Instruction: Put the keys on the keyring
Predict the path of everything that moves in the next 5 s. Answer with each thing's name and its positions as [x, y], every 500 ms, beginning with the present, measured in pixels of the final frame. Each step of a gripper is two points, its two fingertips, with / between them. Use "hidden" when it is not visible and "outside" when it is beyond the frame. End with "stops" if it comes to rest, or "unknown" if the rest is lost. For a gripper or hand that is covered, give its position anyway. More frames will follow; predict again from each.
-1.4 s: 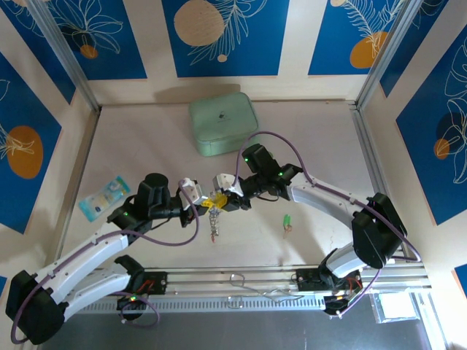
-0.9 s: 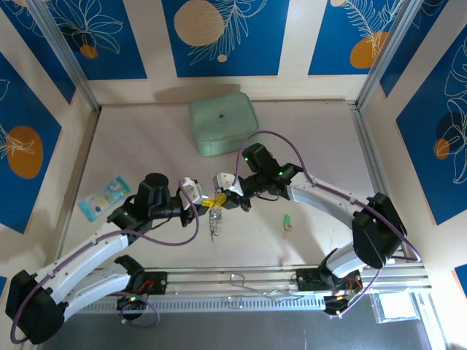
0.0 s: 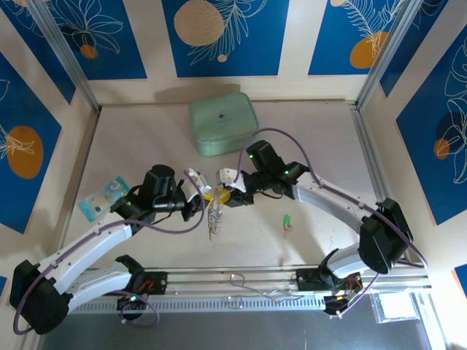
large metal keyring: [215, 208] [205, 202] [195, 197] [190, 195] [193, 197] [196, 198] [197, 200] [197, 203] [197, 205] [207, 205] [216, 205]
key with blue tag: hidden hidden hidden [194, 211] [196, 212] [198, 213] [198, 214] [198, 214] [198, 215] [206, 218] [214, 221]
robot's left gripper: [212, 199]/[212, 199] [204, 176]/[204, 176] [193, 182]/[193, 181] [195, 185]/[195, 185] [196, 185]/[197, 184] [195, 183]/[196, 183] [195, 190]/[195, 190] [196, 191]/[196, 191] [196, 190]/[196, 190] [178, 183]/[187, 173] [178, 157]/[194, 166]
robot's right gripper: [220, 201]/[220, 194] [215, 210]/[215, 202] [204, 204]/[209, 196] [194, 200]/[199, 190] [202, 195]/[202, 194] [204, 195]/[206, 192] [208, 210]/[211, 201] [199, 195]/[202, 188] [198, 192]/[199, 190] [201, 190]/[202, 190] [220, 192]/[220, 191]

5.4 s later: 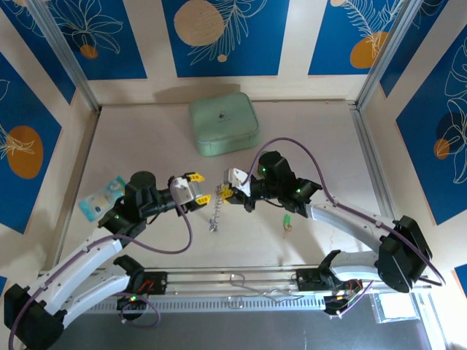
large metal keyring: [217, 207] [218, 209] [218, 210] [219, 211] [219, 212] [220, 213] [222, 214] stops
key with blue tag: [212, 224] [218, 227] [220, 228] [221, 229] [221, 230] [224, 230] [228, 231] [223, 238] stops
robot's left gripper: [203, 179]/[209, 194] [212, 193]/[214, 205] [216, 196]/[217, 202] [217, 199]/[217, 199] [219, 199]/[219, 199] [220, 201]/[220, 202] [220, 203]/[220, 203] [220, 203]/[220, 203] [221, 202]/[221, 202] [218, 198]/[220, 206] [218, 196]/[220, 207]
robot's right gripper: [222, 195]/[222, 194] [222, 198]/[222, 197] [220, 199]/[220, 199] [221, 201]/[222, 195] [227, 205]/[229, 195] [227, 203]/[228, 198] [227, 202]/[227, 202] [226, 205]/[227, 198] [224, 204]/[224, 200] [225, 206]/[225, 205] [226, 204]/[226, 203]

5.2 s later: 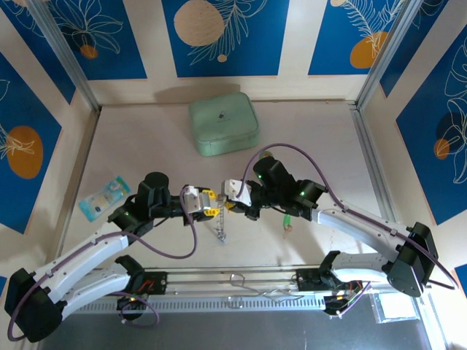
key with blue tag: [222, 237] [223, 237] [224, 238] [228, 238] [229, 241] [221, 241] [213, 241] hidden [225, 235] [227, 241] [223, 238]
robot's left gripper: [218, 198]/[219, 209] [219, 206]/[219, 207] [220, 206]/[220, 206] [221, 207]/[221, 207] [221, 207]/[221, 207] [223, 205]/[223, 206] [223, 205]/[223, 205] [222, 200]/[223, 210] [218, 205]/[220, 215] [219, 207]/[220, 214] [221, 212]/[221, 212]

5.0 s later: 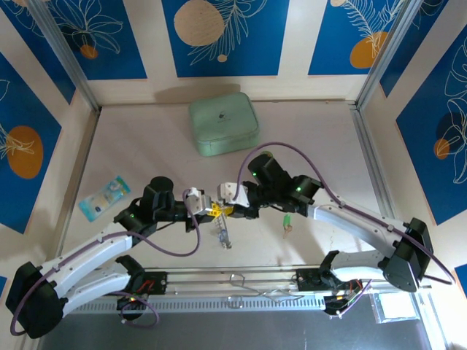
key with blue tag: [223, 238] [228, 233] [233, 234] [232, 236] [231, 238] [228, 238] [226, 243] stops
robot's right gripper: [226, 210]/[226, 203] [231, 210]/[231, 204] [231, 209]/[231, 208] [230, 212]/[230, 209] [231, 212]/[231, 207] [230, 210]/[230, 210] [230, 211]/[230, 211] [232, 224]/[232, 215] [225, 219]/[226, 209] [226, 212]/[226, 211] [229, 210]/[229, 209]

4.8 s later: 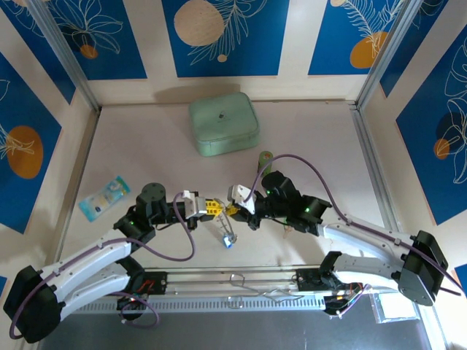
large metal keyring: [225, 222] [227, 222] [225, 222] [223, 222] [223, 225] [231, 222] [219, 216] [208, 209] [206, 206] [221, 208] [224, 209]
key with blue tag: [228, 242] [230, 245] [230, 245] [230, 245] [228, 246] [235, 246] [220, 229] [205, 213] [201, 204] [214, 206] [215, 207]
key with red tag: hidden hidden hidden hidden hidden hidden hidden hidden [202, 221] [209, 225] [210, 225]
robot's left gripper: [222, 209]/[222, 209] [222, 210]/[222, 210] [222, 210]/[222, 210] [222, 211]/[222, 211] [221, 213]/[221, 213] [215, 196]/[219, 210] [143, 164]/[164, 170] [131, 167]/[153, 170] [137, 167]/[158, 170] [134, 171]/[154, 172] [147, 171]/[167, 175]
robot's right gripper: [228, 211]/[228, 210] [232, 209]/[232, 208] [232, 214]/[232, 213] [230, 213]/[230, 212] [231, 211]/[231, 210] [233, 205]/[234, 204] [200, 200]/[200, 199] [195, 203]/[195, 202] [236, 215]/[236, 214] [252, 222]/[252, 219] [254, 219]/[256, 212]

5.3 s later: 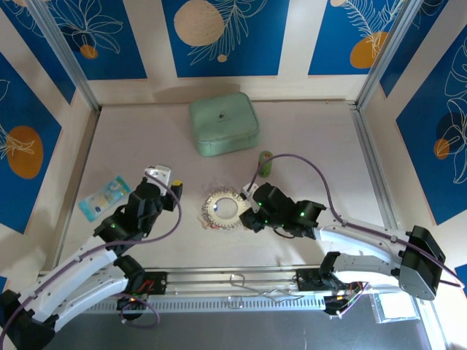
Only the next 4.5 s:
large metal keyring: [225, 209] [225, 209] [225, 209] [225, 209] [225, 209] [225, 209] [225, 209] [225, 209] [224, 206] [226, 196]
key with red tag: [210, 225] [210, 225] [210, 225] [210, 225] [210, 225] [210, 225] [210, 225] [210, 225] [213, 224] [225, 216]
key with yellow tag: hidden [251, 225] [251, 225] [251, 225] [251, 225] [251, 225] [251, 225] [251, 225] [250, 222] [247, 210]
robot's left gripper: [159, 177]/[177, 182] [193, 207]/[205, 211] [194, 193]/[207, 196] [184, 187]/[199, 190] [179, 188]/[195, 190] [178, 190]/[194, 193] [178, 192]/[193, 194] [178, 191]/[194, 193] [178, 190]/[194, 192] [165, 185]/[181, 186]
robot's right gripper: [243, 215]/[248, 211] [259, 196]/[264, 196] [252, 199]/[258, 198] [244, 199]/[251, 198] [241, 196]/[248, 194] [237, 193]/[243, 191] [238, 195]/[244, 194] [240, 195]/[242, 194] [241, 194]/[242, 193] [233, 182]/[233, 182]

